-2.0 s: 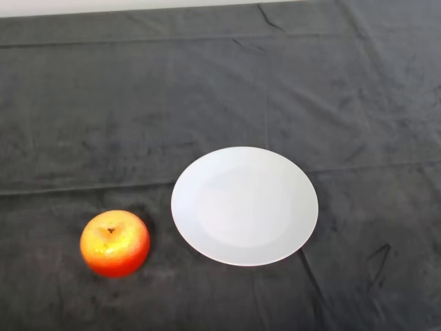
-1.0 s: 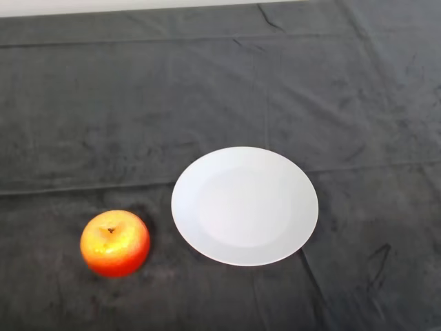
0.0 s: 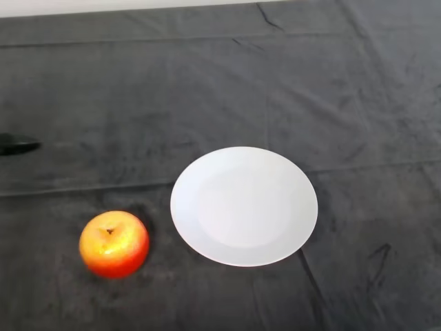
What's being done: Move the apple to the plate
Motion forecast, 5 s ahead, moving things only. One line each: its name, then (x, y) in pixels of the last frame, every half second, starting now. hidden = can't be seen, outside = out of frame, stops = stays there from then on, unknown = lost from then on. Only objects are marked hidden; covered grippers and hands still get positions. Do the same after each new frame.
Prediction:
red and yellow apple: (114, 244) (114, 244) (114, 244) (114, 244) (101, 245) (88, 243) (77, 238) (79, 239) (78, 239) (63, 227) (57, 229)
robot's left hand: outside (72, 129) (120, 161) (147, 194) (137, 204) (125, 202) (126, 215) (127, 174) (102, 171) (74, 200) (69, 197)

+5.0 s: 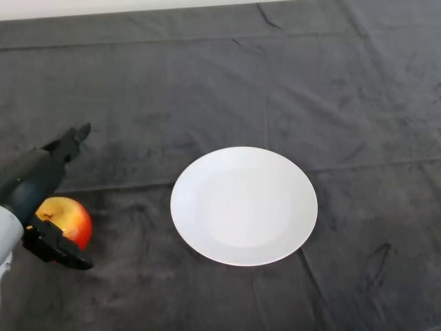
red and yellow apple: (57, 229) (57, 229) (57, 229) (70, 219) (89, 188) (150, 150) (203, 163) (249, 186) (260, 196) stops
robot's left hand: (69, 197) (41, 210) (34, 215) (63, 239) (85, 209) (144, 169) (197, 179) (240, 202) (251, 196) (235, 178) (190, 130)

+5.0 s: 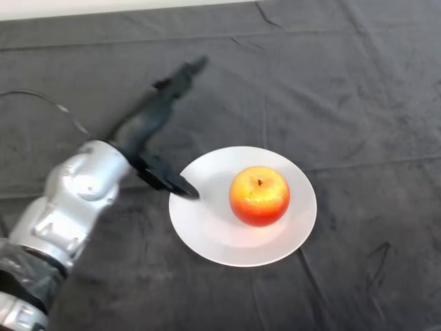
robot's left hand: (190, 130) (93, 95) outside outside outside outside outside outside outside outside outside

